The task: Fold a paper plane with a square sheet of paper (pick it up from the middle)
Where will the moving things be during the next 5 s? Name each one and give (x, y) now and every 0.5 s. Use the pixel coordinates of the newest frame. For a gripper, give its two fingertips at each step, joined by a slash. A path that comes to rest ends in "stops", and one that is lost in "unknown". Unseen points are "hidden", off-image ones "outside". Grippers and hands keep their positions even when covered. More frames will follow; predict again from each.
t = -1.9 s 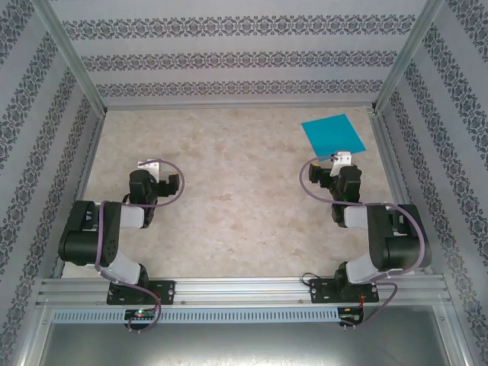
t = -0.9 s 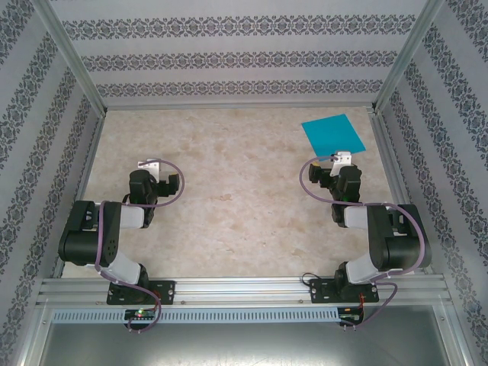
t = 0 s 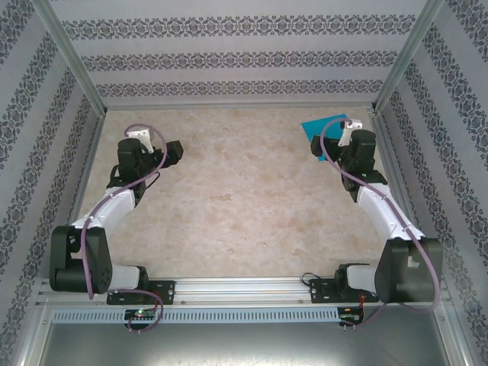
teal square paper sheet: (332, 136) (332, 136) (332, 136) (332, 136) (331, 136) (323, 138) (310, 145) (310, 145) (310, 146) (304, 151) (294, 157)
robot's left gripper: (156, 148)/(178, 144) (199, 157)/(215, 149) (221, 156)/(237, 149) (221, 159)/(238, 152) (220, 162)/(237, 155) (217, 170)/(235, 163) (215, 171)/(232, 165) (213, 171)/(231, 165) (212, 172)/(230, 166) (212, 172)/(230, 167) (208, 175)/(227, 171)
robot's right gripper: (318, 138)/(344, 141) (324, 132)/(347, 139) (323, 132)/(345, 141) (322, 137)/(345, 142) (315, 143)/(337, 146) (304, 145)/(325, 148) (291, 158)/(314, 158) (306, 145)/(328, 149) (305, 148)/(321, 150) (294, 156)/(312, 155) (285, 163)/(300, 163)

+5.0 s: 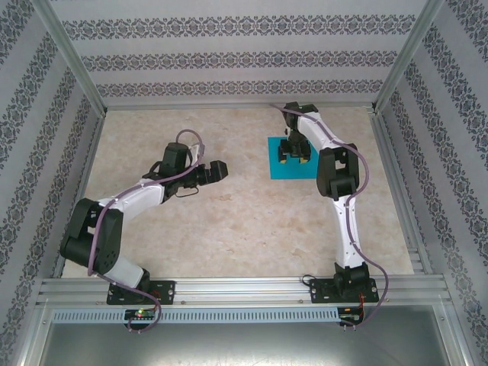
teal square paper sheet: (294, 157) (277, 171) (255, 192) (247, 203) (246, 205) (246, 205) (245, 204) (238, 201) (233, 200) (231, 200) (229, 200)
robot's left gripper: (209, 176)/(227, 171) (200, 176)/(219, 172) (191, 184)/(210, 179) (188, 190)/(208, 184) (187, 195)/(207, 189) (186, 195)/(205, 189) (186, 195)/(205, 189) (185, 197)/(205, 190) (177, 192)/(197, 185) (183, 187)/(199, 178) (204, 195)/(216, 188)
robot's right gripper: (285, 163)/(300, 163) (267, 175)/(282, 176) (245, 197)/(261, 197) (234, 208)/(254, 209) (235, 202)/(256, 202) (237, 203)/(257, 203) (238, 202)/(254, 202) (239, 200)/(248, 199) (223, 183)/(229, 183) (223, 186)/(227, 187) (232, 194)/(236, 196)

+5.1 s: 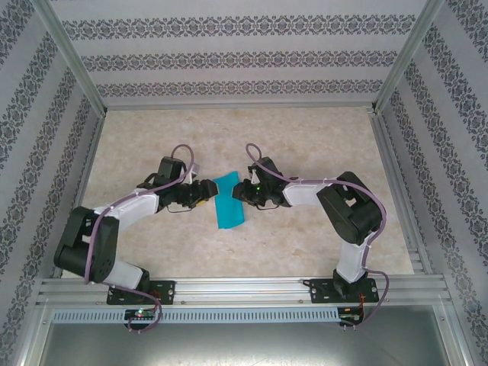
teal square paper sheet: (229, 200) (231, 200) (233, 200) (235, 200) stops
robot's left gripper: (209, 198)/(219, 193) (221, 203)/(226, 200) (223, 203)/(228, 201) (225, 202)/(231, 200) (226, 201)/(232, 199) (226, 195)/(233, 193) (224, 193)/(231, 191) stops
robot's right gripper: (233, 195)/(238, 198) (235, 195)/(241, 198) (238, 197)/(248, 200) (239, 193)/(251, 195) (245, 198)/(252, 199) (248, 198)/(254, 199) (249, 200)/(255, 200) (248, 199)/(254, 199) (245, 199)/(251, 199) stops

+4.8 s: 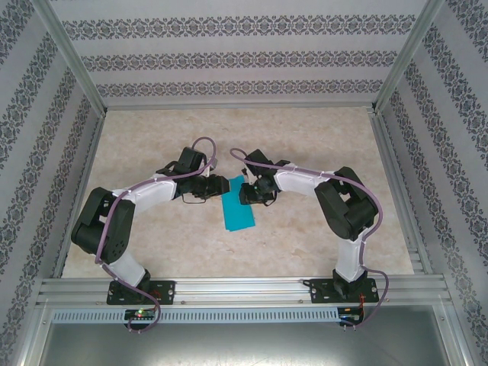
robot's left gripper: (222, 192)/(229, 190) (221, 193)/(229, 191) (221, 193)/(229, 191) (220, 196)/(228, 193) (219, 197)/(227, 195) (219, 197)/(226, 194) (219, 197)/(226, 194) (219, 197)/(227, 195) (225, 197)/(226, 197) (226, 202)/(226, 201) (226, 201)/(227, 201)

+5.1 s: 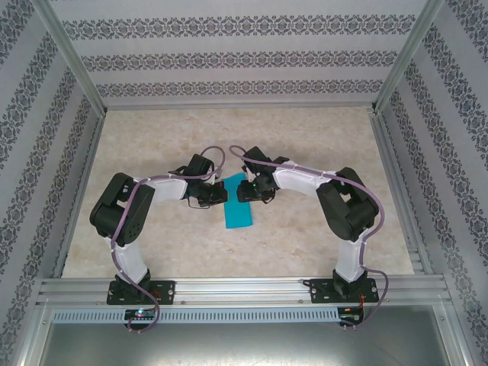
robot's right gripper: (243, 199)/(253, 198) (238, 192)/(242, 192) (242, 198)/(244, 199) (246, 198)/(247, 198) (243, 191)/(244, 192) (249, 190)/(250, 190) (246, 181)/(247, 181) (247, 182)/(248, 182) (254, 180)/(255, 180) (249, 179)/(250, 179) (256, 172)/(257, 173)

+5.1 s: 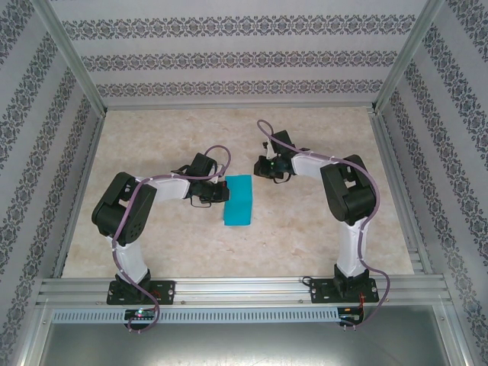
robot's right gripper: (256, 172)/(257, 173) (242, 197)/(243, 198) (247, 204)/(249, 204) (249, 205)/(250, 205) (243, 209)/(244, 209) (251, 217)/(252, 217) (239, 211)/(240, 211) (245, 222)/(246, 222) (251, 227)/(252, 227) (248, 209)/(248, 209) (247, 193)/(252, 195)

